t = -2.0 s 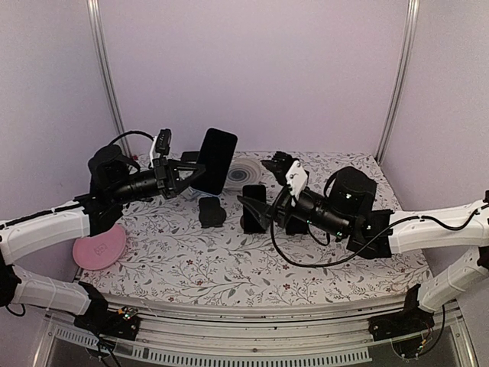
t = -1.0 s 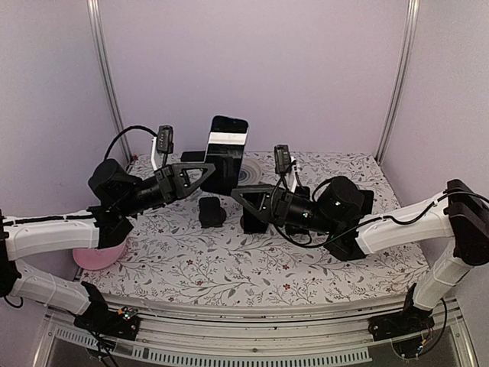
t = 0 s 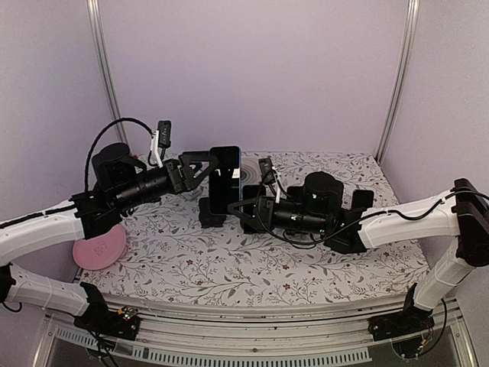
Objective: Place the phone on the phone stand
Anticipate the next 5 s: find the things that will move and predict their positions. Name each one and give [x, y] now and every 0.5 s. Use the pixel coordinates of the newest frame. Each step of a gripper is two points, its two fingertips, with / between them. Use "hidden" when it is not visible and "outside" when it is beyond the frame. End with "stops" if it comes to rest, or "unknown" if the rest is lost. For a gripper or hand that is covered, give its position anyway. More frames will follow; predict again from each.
black phone: [225, 180] [224, 182] [221, 184] [220, 184] [216, 185] [206, 189] [204, 192] [211, 194] [211, 196] [211, 199] [211, 201]
robot's left gripper: [202, 164]/[217, 161] [205, 162]/[235, 160] [205, 167]/[235, 166] [209, 167]/[234, 165] [207, 168]/[232, 166] [190, 167]/[216, 166] [187, 174]/[211, 173] [195, 178]/[218, 177] [195, 181]/[217, 180] [195, 189]/[217, 188] [195, 189]/[217, 188]
robot's right gripper: [230, 207]/[231, 207] [229, 204]/[230, 203] [226, 211]/[227, 210] [225, 211]/[227, 210] [217, 210]/[232, 204] [239, 201]/[263, 195] [272, 182]/[297, 180] [283, 181]/[308, 179] [284, 182]/[308, 179] [284, 184]/[308, 181] [283, 186]/[307, 183]

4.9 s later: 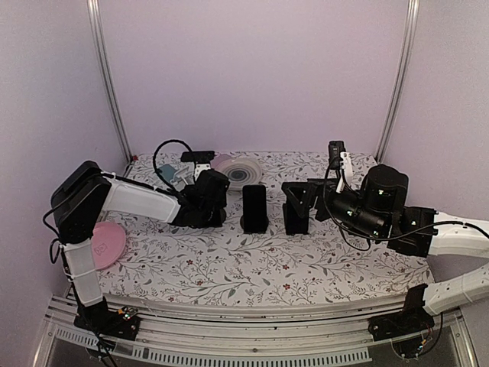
robot's left gripper: [195, 189]/[217, 188] [194, 189]/[221, 187] [191, 185]/[221, 184] [186, 171]/[216, 169] [173, 141]/[197, 137] [178, 165]/[191, 166] [181, 166]/[191, 167] [183, 169]/[189, 170] [182, 168]/[184, 169] [178, 171]/[179, 171] [161, 183]/[162, 183]
robot's right gripper: [283, 185]/[308, 182] [283, 188]/[307, 185] [282, 189]/[306, 186] [287, 171]/[310, 171] [291, 153]/[311, 155] [286, 154]/[306, 154] stops

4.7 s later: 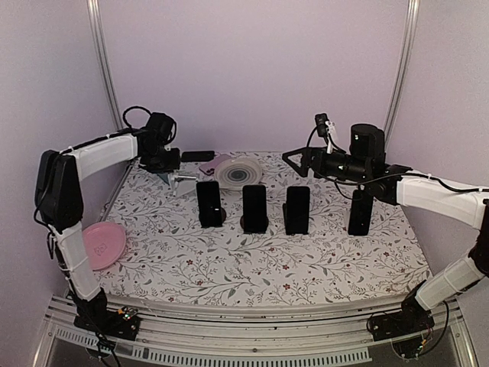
white and grey phone stand: [182, 183] [174, 199] [167, 215] [159, 230] [159, 231] [160, 232] [163, 233] [165, 235] [164, 235] [171, 238] [205, 256]
robot's left gripper: [172, 169]/[172, 169] [156, 213]/[157, 212] [149, 219]/[150, 218] [147, 223]/[155, 213] [140, 219]/[160, 197] [135, 225]/[155, 208] [152, 227]/[174, 211] [152, 235]/[177, 223] [152, 231]/[171, 228] [158, 231]/[177, 229] [195, 249]/[217, 247]
robot's right gripper: [284, 156]/[303, 155] [284, 156]/[302, 154] [282, 158]/[299, 157] [281, 159]/[297, 158] [280, 161]/[296, 160] [279, 164]/[294, 163] stops

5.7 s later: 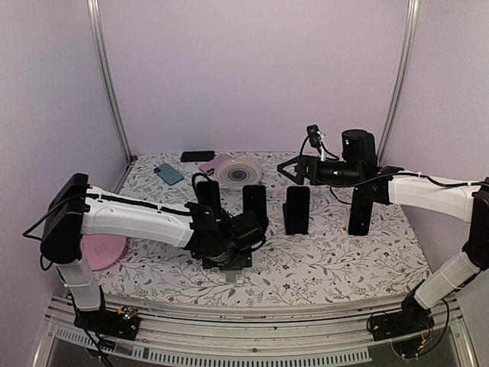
teal phone: [169, 174] [169, 174] [169, 174] hidden [169, 174] [169, 174] [169, 174] [169, 174] [169, 174] [165, 185] [167, 188]
robot's left gripper: [218, 260]/[245, 258] [217, 256]/[250, 255] [207, 243]/[241, 242] [181, 212]/[211, 203] [159, 180]/[186, 168] [156, 170]/[180, 161] [159, 173]/[180, 164] [160, 180]/[180, 173] [161, 179]/[178, 173] [158, 188]/[174, 183] [154, 215]/[172, 211]
robot's right gripper: [279, 168]/[296, 169] [279, 168]/[296, 170] [279, 165]/[296, 167] [276, 156]/[294, 158] [277, 156]/[296, 157] [280, 153]/[299, 153] [284, 150]/[303, 150] [285, 154]/[303, 155] [285, 159]/[302, 159] [284, 158]/[301, 158] [282, 160]/[299, 160]

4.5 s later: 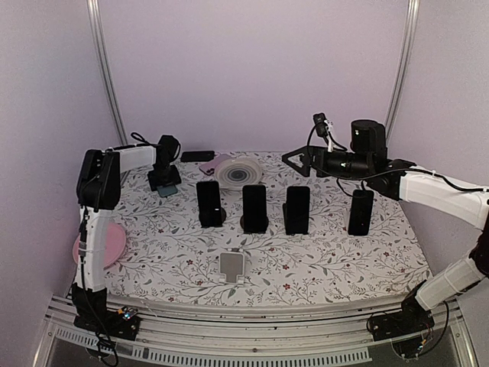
teal phone: [165, 186] [167, 189] [167, 190] [167, 190] [167, 193] [167, 196] [168, 196] [169, 196] [169, 200] [166, 208] [166, 214]
robot's left gripper: [158, 189]/[174, 185] [154, 216]/[172, 212] [153, 184]/[175, 175] [154, 190]/[176, 183] [157, 189]/[173, 184] [154, 199]/[168, 195] [153, 201]/[173, 195] [158, 198]/[180, 192] [160, 198]/[178, 193] [156, 206]/[174, 201] [158, 218]/[177, 213]
robot's right gripper: [284, 158]/[301, 158] [282, 161]/[298, 160] [281, 162]/[298, 162] [282, 161]/[299, 161] [282, 161]/[299, 161] [281, 160]/[297, 160] [280, 162]/[295, 163] [280, 162]/[295, 163] [280, 163]/[295, 163] [279, 163]/[294, 164] [277, 165]/[292, 166]

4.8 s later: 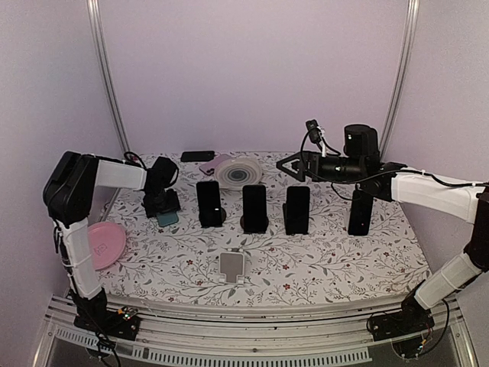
teal phone: [165, 213] [169, 215] [174, 218] stops
robot's left gripper: [157, 214]/[175, 209] [164, 225]/[180, 221] [162, 222]/[185, 216] [162, 222]/[185, 217] [166, 222]/[182, 217] [166, 232]/[183, 227] [161, 213]/[184, 206] [161, 209]/[184, 204] [164, 207]/[184, 203] [161, 211]/[182, 206] [160, 214]/[181, 206]
robot's right gripper: [278, 165]/[293, 166] [273, 170]/[288, 170] [272, 172]/[287, 172] [271, 172]/[287, 172] [268, 172]/[284, 172] [254, 179]/[271, 177] stops

